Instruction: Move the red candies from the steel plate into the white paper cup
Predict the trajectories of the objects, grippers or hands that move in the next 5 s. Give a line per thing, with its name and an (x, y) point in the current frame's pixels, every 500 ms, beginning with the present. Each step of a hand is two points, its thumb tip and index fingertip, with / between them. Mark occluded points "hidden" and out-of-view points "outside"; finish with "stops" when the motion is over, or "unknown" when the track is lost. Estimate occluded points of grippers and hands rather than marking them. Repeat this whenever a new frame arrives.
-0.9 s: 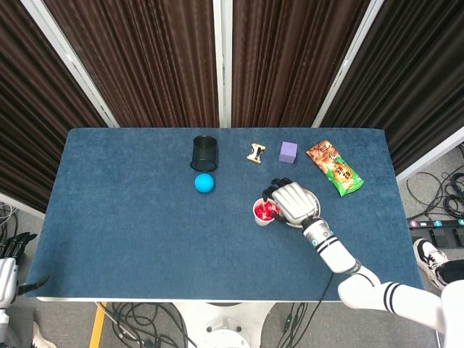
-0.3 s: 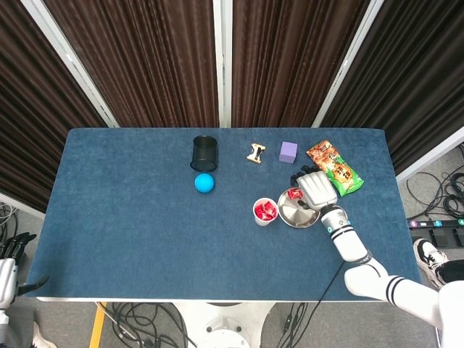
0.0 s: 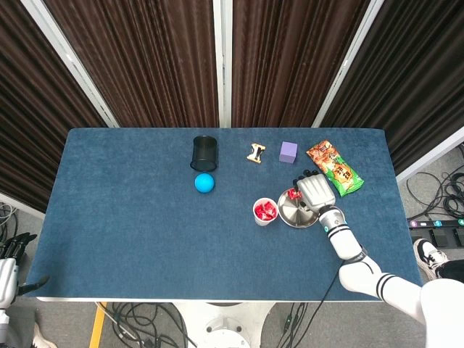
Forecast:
red wrapped candy: (295, 194) (295, 194) (294, 196) (294, 197) (294, 198) (294, 198) (290, 197) (275, 204) (268, 207) stops
right robot hand: (300, 204)/(295, 189) (297, 202)/(291, 189) (297, 206)/(292, 194) (295, 205)/(291, 194) (294, 205)/(291, 195) (293, 204)/(290, 196) (286, 200)/(285, 195) (271, 207)/(268, 201) (274, 206)/(271, 196) (318, 217)/(316, 193) (364, 241)/(362, 202)

